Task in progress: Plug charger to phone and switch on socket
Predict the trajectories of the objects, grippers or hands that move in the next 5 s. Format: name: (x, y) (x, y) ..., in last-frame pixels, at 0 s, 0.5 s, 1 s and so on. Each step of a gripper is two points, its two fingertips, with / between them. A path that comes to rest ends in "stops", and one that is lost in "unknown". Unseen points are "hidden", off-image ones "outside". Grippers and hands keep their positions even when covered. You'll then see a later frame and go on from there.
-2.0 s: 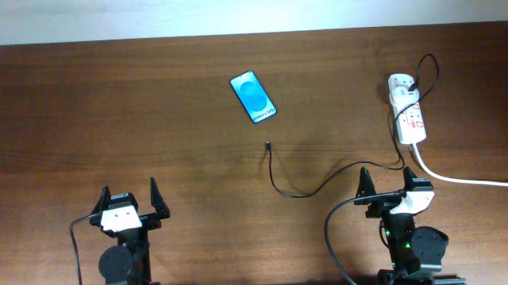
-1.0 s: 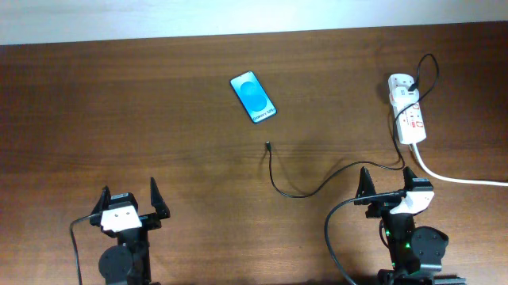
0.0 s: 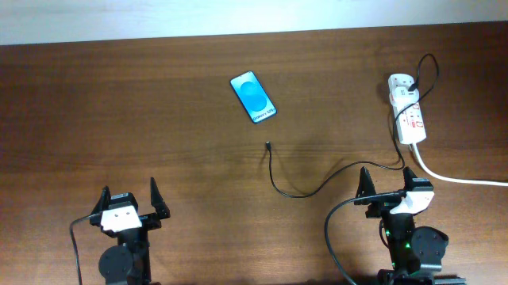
robot's left gripper: (108, 190)/(151, 180) (106, 187)/(149, 178) (121, 177)/(165, 175) (143, 124)/(185, 131) (219, 105)/(256, 119) (214, 110)/(254, 112) (223, 46)/(268, 43) (234, 89)/(269, 82) (239, 105)/(269, 93) stops

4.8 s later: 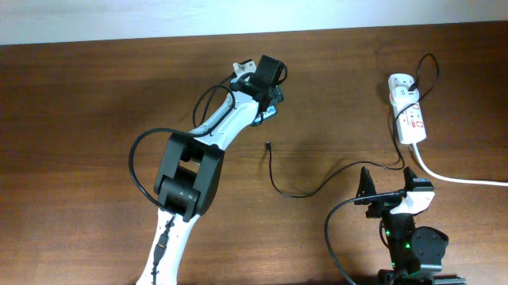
blue-screen Galaxy phone: (253, 97) (253, 97) (254, 96) (254, 98) (249, 112) (243, 130) stops
robot's left gripper: (240, 104)/(269, 92) (241, 104)/(271, 95) (239, 109)/(268, 101) (241, 114)/(266, 108) (237, 132)/(262, 127) (232, 144)/(258, 140) (226, 144)/(259, 140) (225, 133)/(258, 129) stops

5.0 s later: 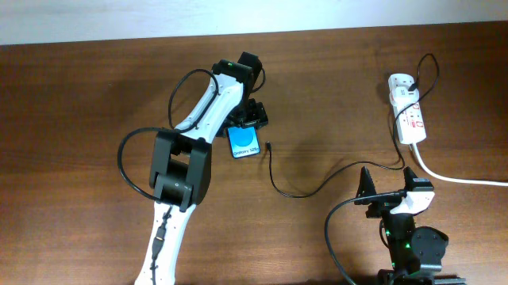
blue-screen Galaxy phone: (242, 131) (242, 131) (242, 131) (241, 133) (238, 129) (235, 124) (226, 114) (221, 98) (222, 109) (233, 142) (239, 148)
robot's left gripper: (226, 136)/(258, 128) (230, 135)/(255, 128) (230, 136)/(255, 129) (231, 138)/(256, 132) (227, 127)/(254, 120) (223, 131)/(250, 125) (214, 121)/(242, 113) (203, 99)/(235, 90) (208, 115)/(238, 107) (222, 148)/(249, 139) (227, 152)/(255, 144)

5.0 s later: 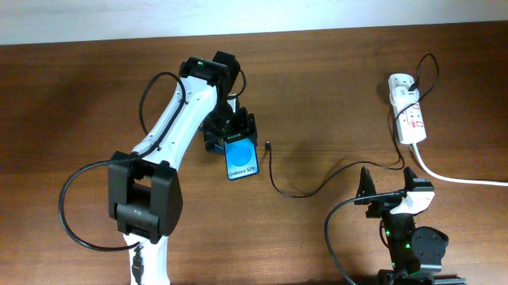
blue-screen Galaxy phone: (239, 148) (239, 148) (239, 148) (239, 148) (246, 149) (251, 148) (253, 147) (254, 146) (256, 145) (258, 144) (262, 141)
robot's left gripper: (227, 152)/(255, 144) (227, 153)/(255, 144) (227, 153)/(255, 144) (227, 153)/(255, 144) (235, 154)/(262, 144) (243, 154)/(269, 141) (243, 154)/(269, 141) (248, 152)/(273, 138) (249, 152)/(274, 137) (249, 151)/(274, 136) (252, 147)/(275, 129)
robot's right gripper: (365, 169)/(405, 169) (365, 169)/(405, 169) (365, 169)/(405, 169) (359, 168)/(385, 171) (348, 174)/(365, 175) (328, 185)/(327, 201) (356, 186)/(370, 214) (350, 182)/(365, 212) (293, 199)/(319, 221) (284, 183)/(304, 199) (266, 162)/(288, 172)

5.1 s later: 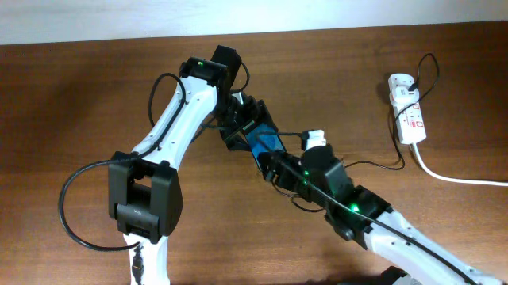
blue-screen Galaxy phone: (263, 141) (264, 141) (264, 142) (264, 142) (264, 144) (265, 145) (276, 141) (269, 148) (265, 150) (252, 149) (237, 149)
robot's left gripper: (253, 147)/(275, 129) (252, 147)/(275, 129) (253, 146)/(275, 127) (246, 148)/(275, 123) (228, 117)/(256, 98) (139, 107)/(189, 102) (196, 141)/(226, 121) (219, 153)/(242, 128) (182, 168)/(201, 135) (210, 164)/(226, 134) (214, 160)/(221, 138)
robot's right gripper: (260, 156)/(281, 164) (255, 148)/(262, 151) (261, 144)/(261, 145) (260, 147)/(261, 147) (267, 148)/(267, 148) (266, 151)/(266, 152) (274, 146)/(274, 146) (266, 154)/(266, 154) (266, 154)/(266, 154) (263, 149)/(263, 150) (241, 151)/(241, 152)

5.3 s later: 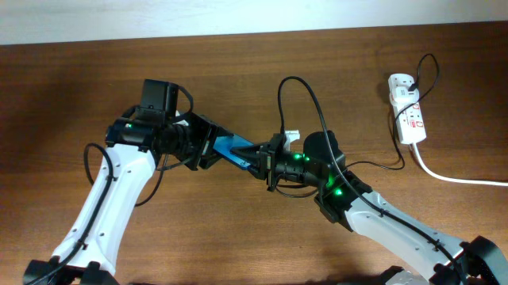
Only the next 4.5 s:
blue-screen Galaxy phone: (233, 150) (231, 146) (225, 145) (217, 139) (222, 129) (216, 125) (217, 125) (217, 123) (230, 121) (232, 109)
black charger cable: (365, 162) (365, 162) (365, 162) (365, 162) (365, 162) (365, 162) (365, 162) (347, 165) (344, 167) (357, 171)
robot's left gripper: (222, 154)/(229, 135) (226, 145)/(228, 138) (212, 135)/(212, 135) (211, 130)/(211, 130) (240, 121)/(240, 120) (221, 114)/(221, 114) (221, 114)/(221, 114) (221, 111)/(221, 111) (237, 114)/(237, 113) (236, 93)/(236, 93)
robot's right gripper: (232, 152)/(232, 153) (233, 147)/(232, 154) (232, 143)/(236, 163) (267, 139)/(291, 151) (271, 155)/(290, 162) (268, 153)/(278, 159) (269, 156)/(269, 157) (245, 175)/(245, 175) (238, 187)/(238, 187) (255, 189)/(255, 189)

